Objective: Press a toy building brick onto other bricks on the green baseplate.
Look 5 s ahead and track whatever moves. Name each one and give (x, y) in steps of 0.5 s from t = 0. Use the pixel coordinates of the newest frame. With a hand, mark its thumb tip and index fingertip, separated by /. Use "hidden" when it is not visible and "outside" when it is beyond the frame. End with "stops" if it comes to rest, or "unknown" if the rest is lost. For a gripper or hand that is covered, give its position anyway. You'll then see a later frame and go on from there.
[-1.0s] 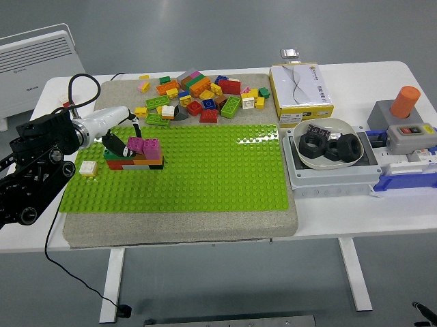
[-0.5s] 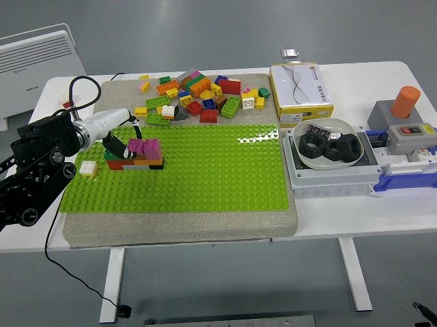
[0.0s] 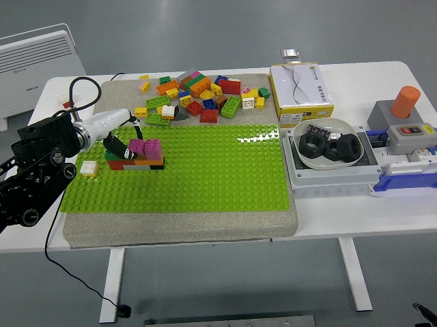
left robot hand: (136, 155)/(141, 140) (135, 151)/(143, 134) (136, 151)/(143, 135) (135, 152)/(143, 135) (133, 158)/(143, 135) (133, 159)/(143, 134) (132, 146)/(139, 117) (130, 160)/(126, 130) (135, 166)/(129, 138) (139, 167)/(132, 139) (141, 166)/(134, 138)

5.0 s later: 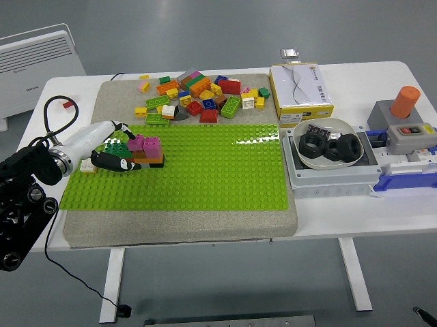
left robot hand: (141, 166)/(134, 138) (143, 170)/(137, 142) (145, 172)/(138, 143) (144, 172)/(138, 143) (141, 153)/(132, 123) (144, 149)/(136, 118) (153, 155)/(149, 125) (156, 162)/(154, 132) (145, 155)/(144, 125) (142, 161)/(140, 131) (134, 157)/(131, 128)

